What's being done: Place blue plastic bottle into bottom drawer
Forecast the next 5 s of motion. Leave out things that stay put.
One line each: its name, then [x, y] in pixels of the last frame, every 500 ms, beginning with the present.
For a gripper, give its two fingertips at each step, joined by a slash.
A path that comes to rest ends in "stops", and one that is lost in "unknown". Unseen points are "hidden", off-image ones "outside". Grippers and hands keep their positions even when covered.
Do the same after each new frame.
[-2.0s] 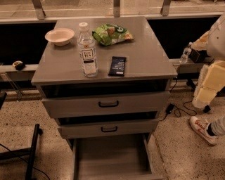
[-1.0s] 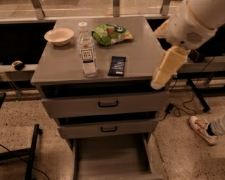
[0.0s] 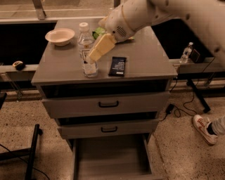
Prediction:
clear plastic tea bottle with white cap: [88, 52] [87, 52] [85, 53] [97, 51] [120, 62] [123, 71] [120, 87] [123, 106] [126, 125] [122, 132] [119, 139]
robot gripper with yellow fingers: [89, 61]/[99, 23] [78, 57]/[87, 31] [71, 52]/[78, 38] [85, 50]/[91, 35] [109, 63]/[115, 44] [113, 72]/[119, 54] [110, 87]/[116, 71] [114, 106]/[119, 91] [117, 126]/[122, 111] [114, 133]/[119, 119] [111, 141]/[116, 127]

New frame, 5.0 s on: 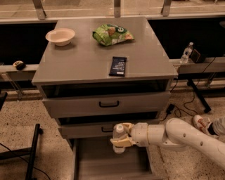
clear plastic tea bottle with white cap: [119, 139] [115, 144] [110, 152] [107, 155] [104, 159] [107, 160] [113, 162] [114, 161] [114, 161] [112, 165] hidden
robot gripper with yellow fingers: [111, 141]/[116, 127] [108, 147]/[112, 133] [103, 157]/[106, 142] [101, 162]/[103, 147] [98, 167]/[101, 153] [102, 167]/[104, 154] [108, 168]/[111, 156] [108, 167]/[112, 155] [108, 167]/[112, 154] [107, 175]/[114, 150] [105, 178]/[117, 147]

